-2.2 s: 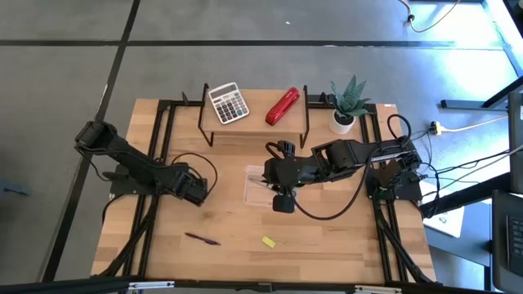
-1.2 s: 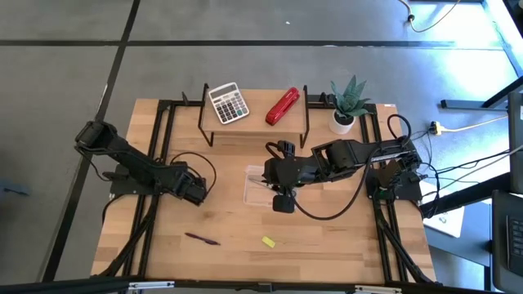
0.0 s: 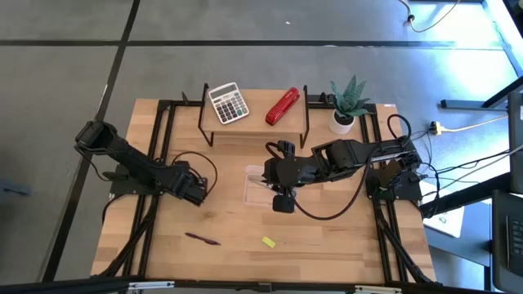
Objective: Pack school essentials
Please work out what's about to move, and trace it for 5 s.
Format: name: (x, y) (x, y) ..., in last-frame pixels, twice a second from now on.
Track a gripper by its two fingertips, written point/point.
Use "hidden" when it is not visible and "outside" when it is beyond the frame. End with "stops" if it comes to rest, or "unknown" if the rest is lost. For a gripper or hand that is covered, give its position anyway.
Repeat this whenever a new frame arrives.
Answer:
yellow and green crayon box: hidden hidden (190, 171) (195, 176) (213, 183) (237, 188) (256, 189) (259, 191) (261, 192) stops
robot's left gripper: (183, 184)/(191, 184) (186, 185)/(190, 186) (188, 184)/(192, 186) (189, 185)/(192, 188) (199, 188)/(200, 193) (230, 184)/(230, 189) (247, 181)/(247, 186) (251, 184)/(250, 188) (252, 186)/(252, 190) (253, 187)/(253, 190) (256, 182)/(256, 185)
robot's right gripper: (263, 182)/(263, 177) (263, 182)/(263, 177) (263, 182)/(263, 177) (259, 184)/(260, 179) (268, 203)/(268, 198) (279, 202)/(279, 197) (286, 208)/(286, 202) stops

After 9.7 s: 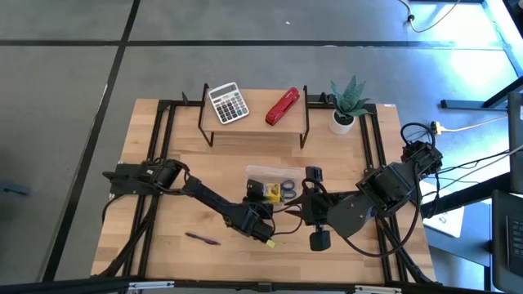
robot's left gripper: (261, 186)/(260, 190) (261, 184)/(260, 191) (261, 184)/(260, 193) (261, 184)/(259, 194) (260, 188)/(257, 199) (260, 188)/(257, 199) (258, 191)/(256, 203) (248, 191)/(249, 205) (235, 200)/(237, 216) (220, 210)/(225, 227) (212, 213)/(220, 229)

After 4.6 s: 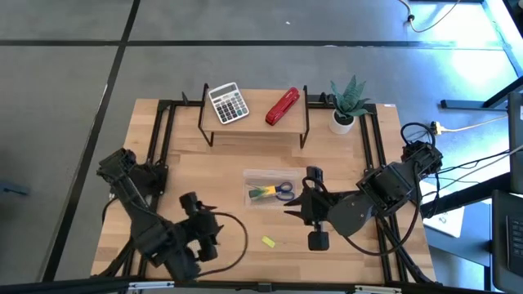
clear plastic pencil case: (271, 189) (271, 189) (271, 189) (271, 189) (271, 189) (271, 189) (269, 184) (266, 179) (264, 175) stops
blue-handled scissors: (274, 189) (274, 189) (274, 189) (274, 189) (274, 189) (274, 189) (271, 183) (267, 177) (265, 172) stops
robot's right gripper: (285, 212)/(285, 206) (278, 216)/(278, 211) (268, 207)/(268, 207) (269, 199)/(269, 199) (271, 190)/(271, 190) (271, 190)/(271, 190) (272, 192)/(272, 192) (274, 197)/(274, 197) (266, 195)/(266, 195) (264, 202)/(263, 194) (269, 194)/(267, 182)

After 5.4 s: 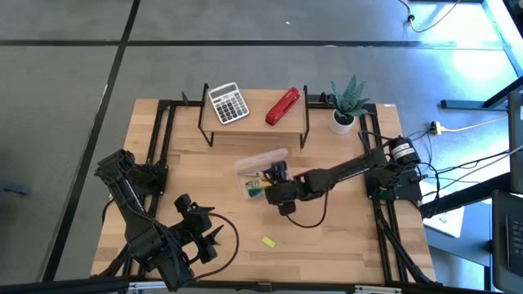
robot's right gripper: (272, 191)/(269, 179) (271, 190)/(269, 179) (272, 187)/(269, 178) (271, 186)/(270, 182) (271, 185)/(270, 181) (268, 181)/(268, 177) (267, 184)/(267, 181) (268, 178)/(268, 175) (268, 176)/(268, 171) (268, 180)/(268, 171) (269, 183)/(268, 174)

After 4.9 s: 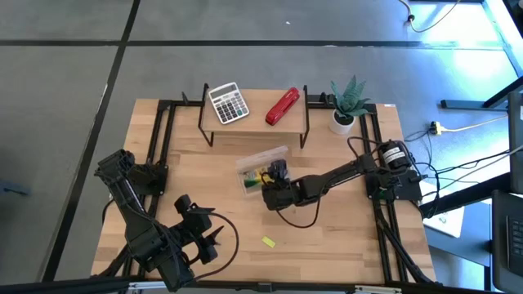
yellow and green crayon box: (257, 178) (258, 182) (260, 184) (262, 186) stops
clear plastic pencil case: (265, 172) (265, 172) (267, 175) (270, 178) (272, 180) stops
blue-handled scissors: (266, 171) (266, 171) (269, 174) (273, 178) (274, 181) stops
robot's left gripper: (215, 210)/(223, 226) (215, 210)/(223, 226) (215, 210)/(223, 226) (215, 210)/(223, 226) (215, 210)/(223, 226) (213, 212)/(221, 227) (207, 220)/(213, 237) stops
robot's right gripper: (268, 182)/(268, 173) (271, 189)/(270, 179) (273, 183)/(273, 174) (276, 189)/(276, 179) (278, 198)/(278, 188) (278, 211)/(279, 199) (285, 252)/(285, 239) (276, 253)/(277, 241) (269, 249)/(271, 239) (268, 247)/(271, 236) (267, 245)/(270, 234)

